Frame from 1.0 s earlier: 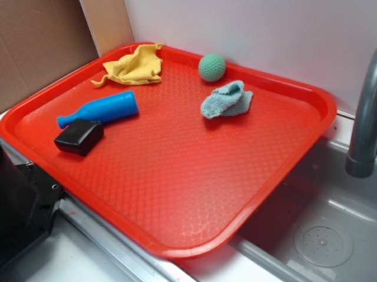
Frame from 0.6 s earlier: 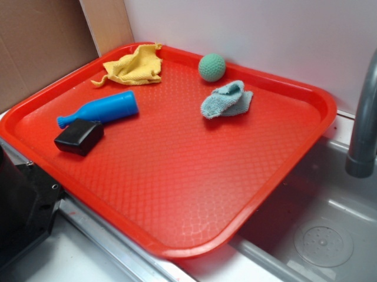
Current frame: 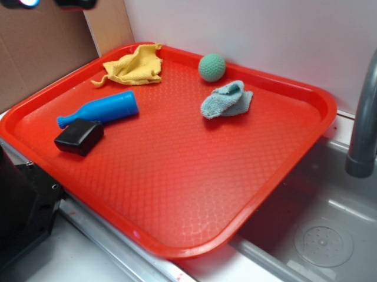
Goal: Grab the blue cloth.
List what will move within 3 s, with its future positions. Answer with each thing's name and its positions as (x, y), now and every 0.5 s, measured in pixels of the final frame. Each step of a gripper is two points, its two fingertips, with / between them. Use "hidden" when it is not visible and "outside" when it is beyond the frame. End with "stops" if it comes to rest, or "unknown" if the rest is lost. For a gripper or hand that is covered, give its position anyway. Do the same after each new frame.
light blue cloth: (227, 100) (227, 100) (227, 100) (227, 103) (231, 102) (232, 99) (217, 87)
robot's right gripper: (40, 9)/(87, 8) (118, 33)/(170, 26) (175, 78)/(224, 72) (210, 98)/(255, 95) (218, 103)/(256, 102) (229, 102)/(248, 102) (216, 89)/(230, 90)

